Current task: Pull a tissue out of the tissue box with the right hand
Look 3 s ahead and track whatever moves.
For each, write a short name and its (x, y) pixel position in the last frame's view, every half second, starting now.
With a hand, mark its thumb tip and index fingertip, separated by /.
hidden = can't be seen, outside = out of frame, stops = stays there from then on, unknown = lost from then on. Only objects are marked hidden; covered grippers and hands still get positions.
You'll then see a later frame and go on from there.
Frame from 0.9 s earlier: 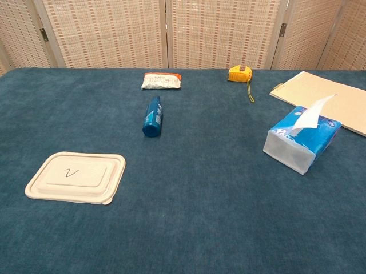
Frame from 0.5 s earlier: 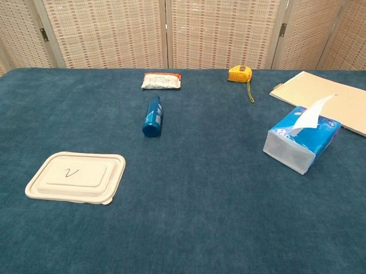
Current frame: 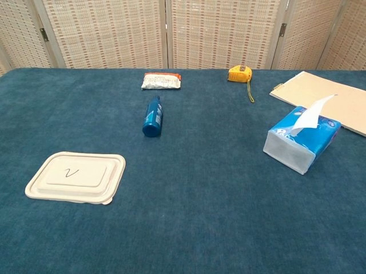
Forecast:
white tissue: (308, 119) (308, 119) (308, 120) (312, 122) (322, 91) (336, 120) (355, 194)
right robot hand: outside (325, 124)/(310, 100) (322, 120)/(316, 108) (322, 111)/(322, 106) (343, 60)/(340, 55) outside outside

